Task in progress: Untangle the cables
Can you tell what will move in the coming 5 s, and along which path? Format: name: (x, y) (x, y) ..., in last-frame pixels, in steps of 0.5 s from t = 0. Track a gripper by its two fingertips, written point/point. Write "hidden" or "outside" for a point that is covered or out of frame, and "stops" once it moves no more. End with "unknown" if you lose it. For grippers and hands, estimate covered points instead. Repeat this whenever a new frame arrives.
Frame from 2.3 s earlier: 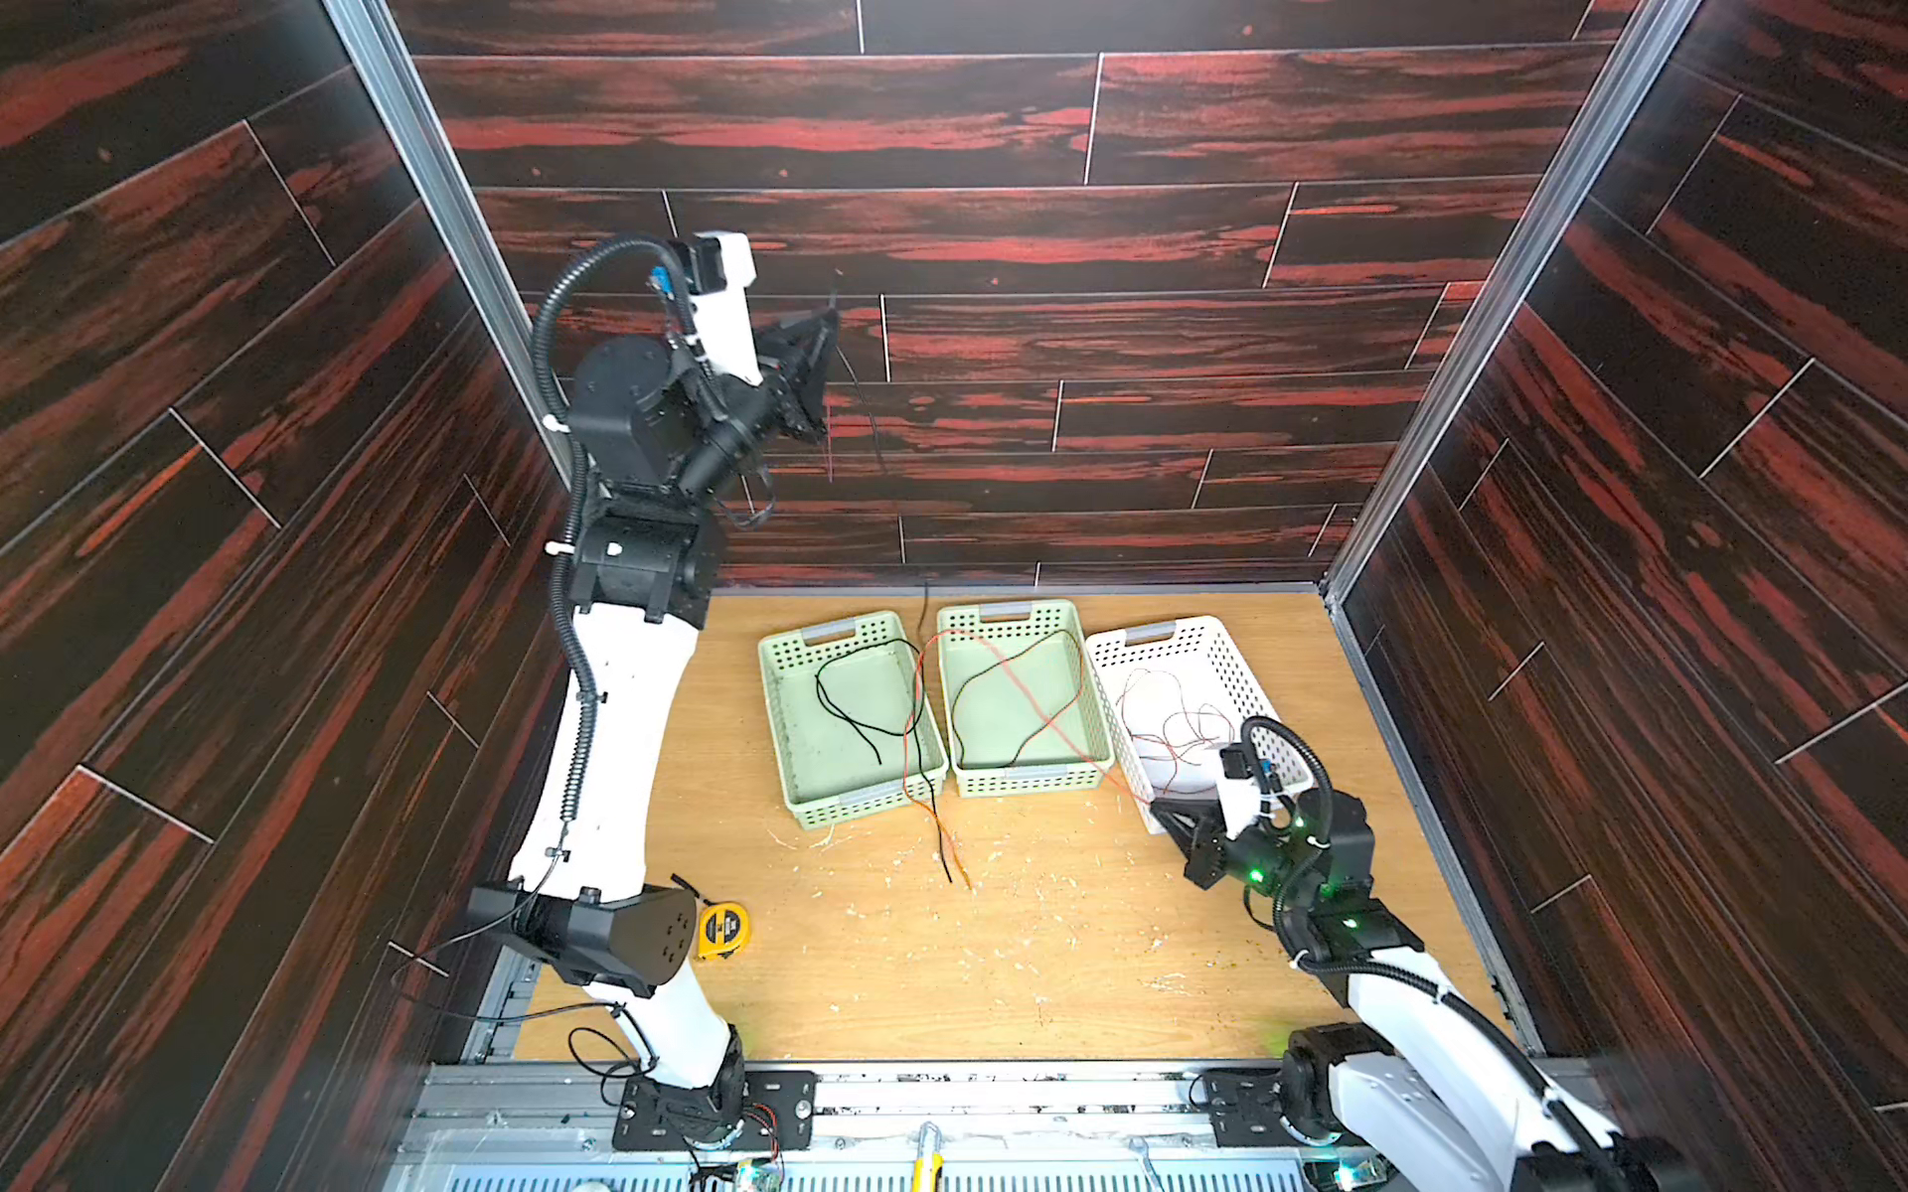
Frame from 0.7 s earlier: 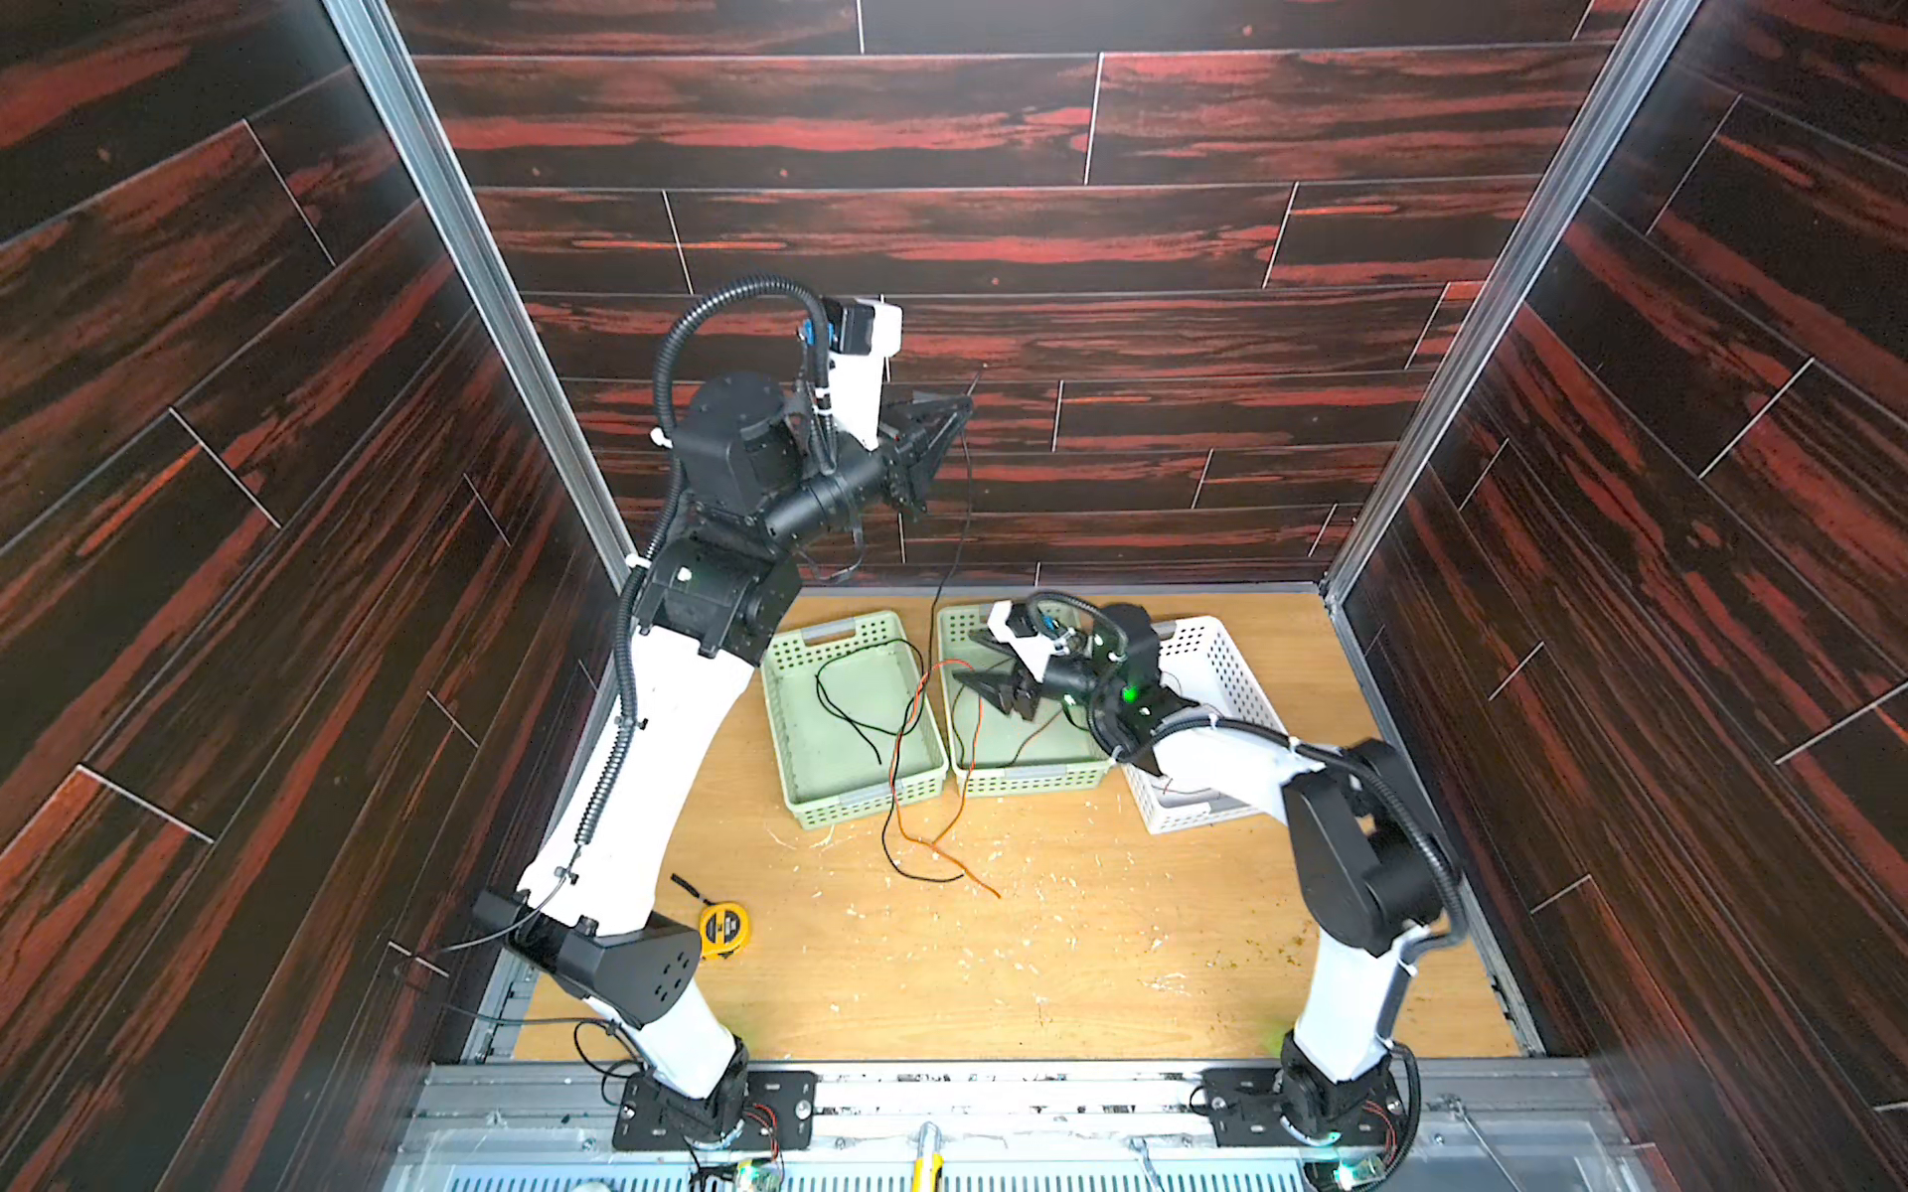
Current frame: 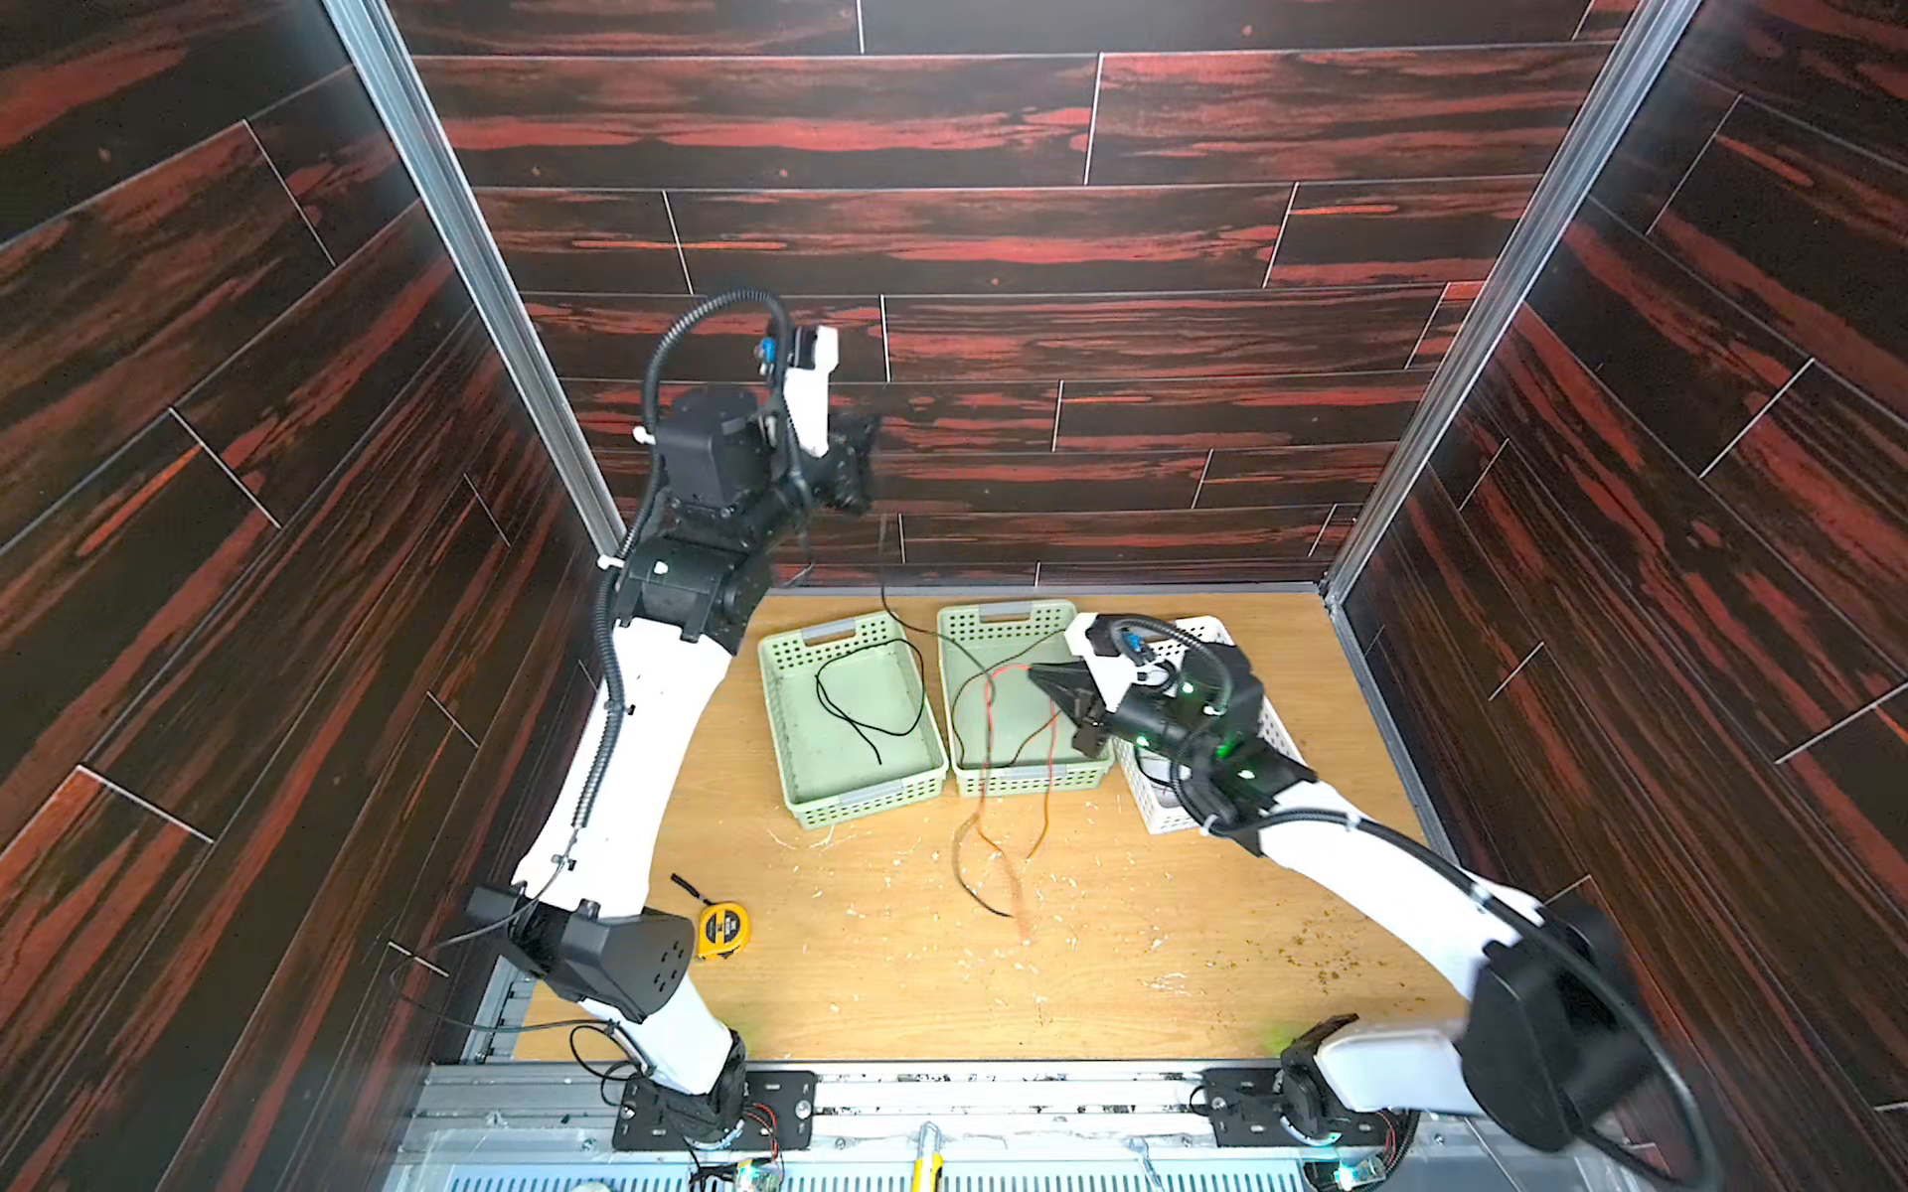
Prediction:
black cable: (945, 679) (990, 739) (996, 760) (1008, 760) (1022, 775) (1037, 790) (1017, 751) (972, 673) (921, 644) (889, 631) (868, 629)
orange cable: (1017, 781) (1046, 803) (1058, 808) (1076, 802) (1082, 809) (1088, 817) (1067, 757) (1097, 715) (1118, 730) (1130, 730) (1109, 647)
robot's left gripper: (873, 421)/(876, 421) (832, 573)/(891, 585) (828, 587)/(896, 637) (895, 626)/(933, 680) (1000, 673)/(1006, 729) (1027, 700)/(1027, 711) (1009, 678)/(1009, 682) (930, 602)/(932, 605) (825, 506)/(828, 508) (781, 473)/(785, 474) (788, 473)/(792, 474)
robot's right gripper: (1031, 672)/(1032, 671) (1053, 693)/(1053, 692) (1059, 691)/(1060, 690) (1079, 685)/(1080, 684) (1073, 704)/(1074, 702) (1080, 696)/(1080, 695) (1115, 665)/(1116, 663) (1169, 682)/(1170, 681) (1212, 681)/(1213, 681) (1227, 687)/(1228, 686) (1191, 564)/(1192, 563)

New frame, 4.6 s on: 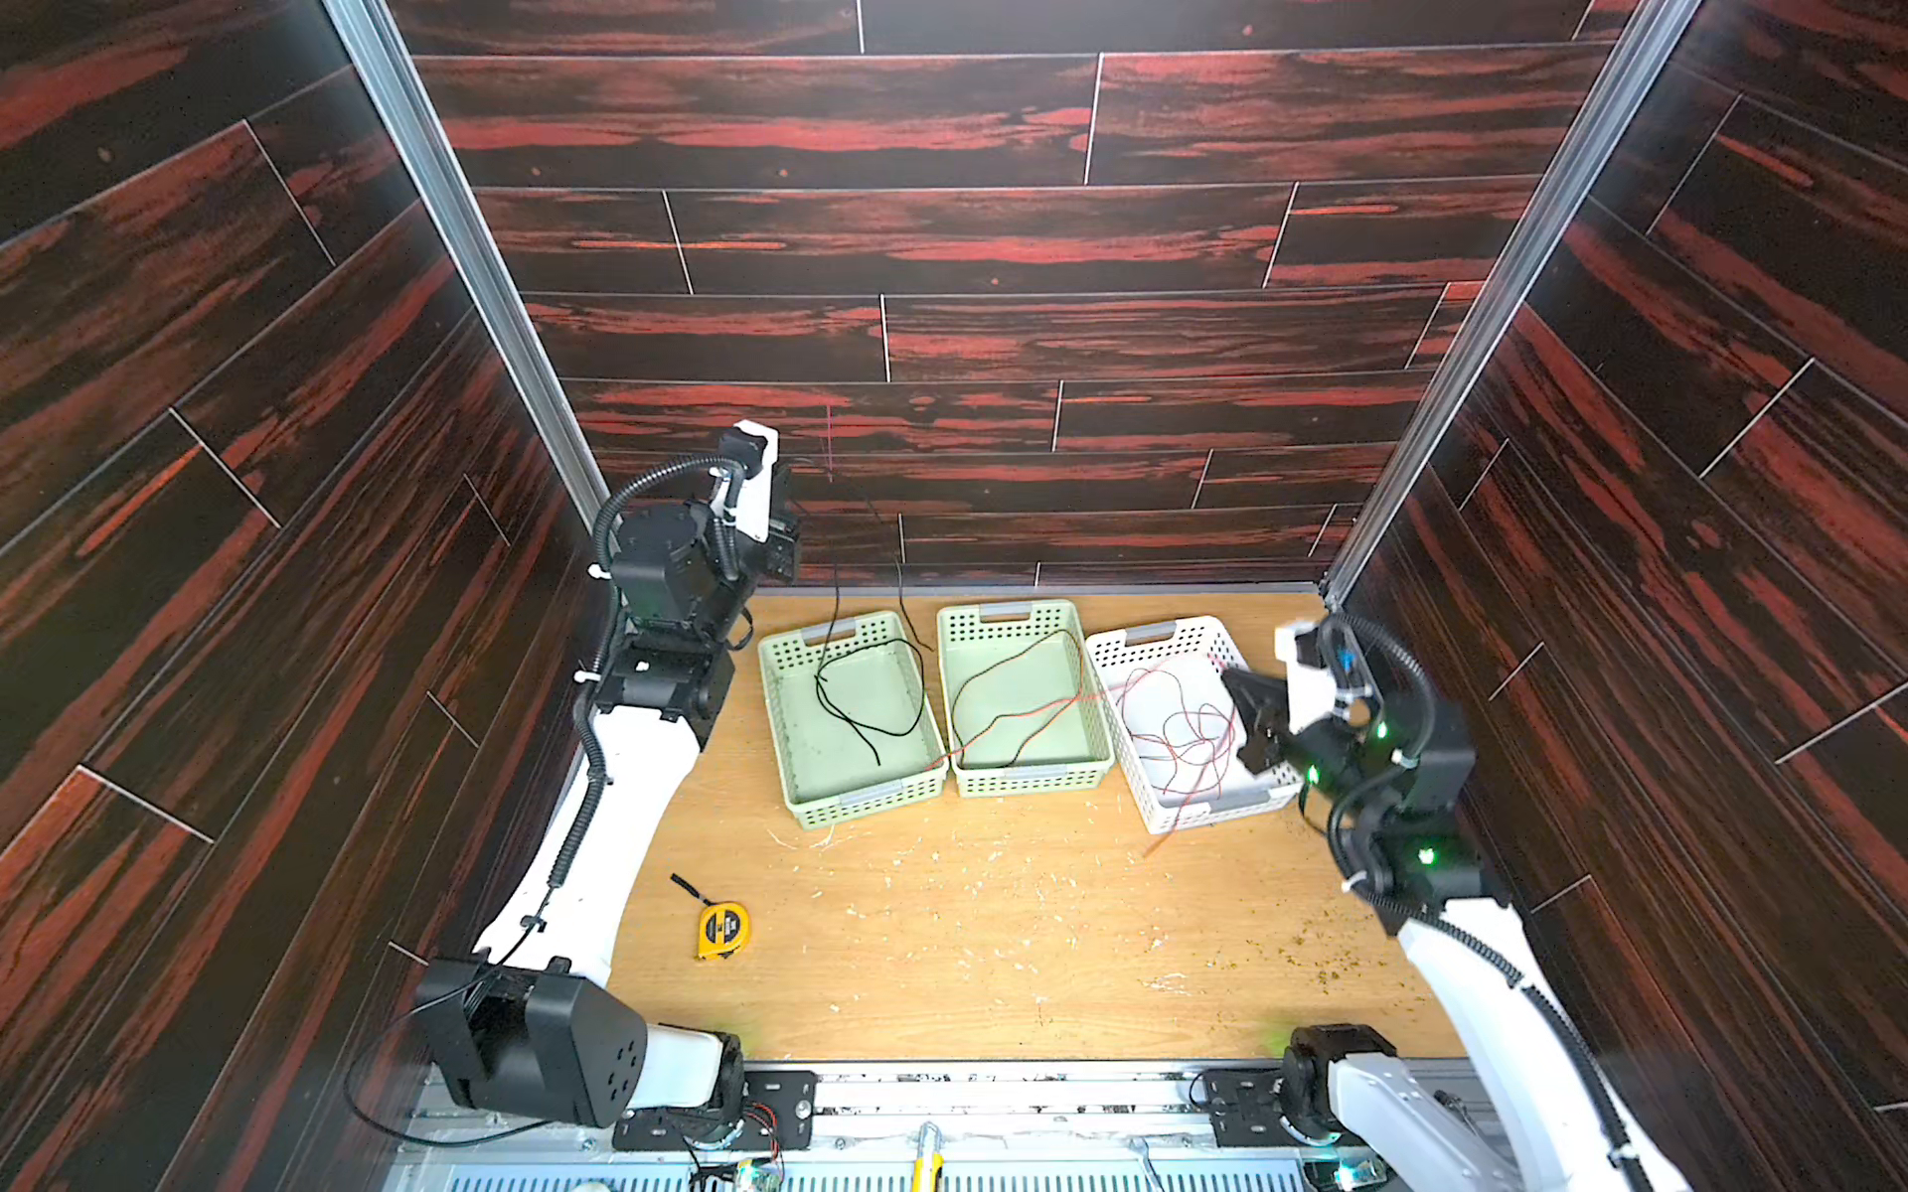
black cable: (882, 629) (865, 629) (862, 641) (858, 662) (853, 670) (853, 675) stops
orange cable: (1133, 730) (1103, 626) (1097, 584) (1051, 640) (1022, 679) stops
robot's left gripper: (783, 471)/(787, 472) (787, 474)/(791, 475) (795, 534)/(799, 535) (789, 594)/(792, 594) (786, 632)/(789, 632) (794, 657)/(812, 658) (756, 618)/(806, 619) (723, 703)/(774, 696) (731, 751)/(781, 749) (711, 757)/(764, 748) (705, 748)/(758, 738)
robot's right gripper: (1223, 671)/(1225, 670) (1189, 539)/(1190, 538) (1150, 487)/(1151, 486) (1066, 565)/(1067, 564) (1038, 631)/(1059, 619) (1036, 658)/(1075, 636) (1057, 642)/(1112, 610) (1175, 699)/(1236, 690) (1195, 773)/(1264, 767) (1196, 757)/(1265, 745) (1216, 739)/(1282, 731)

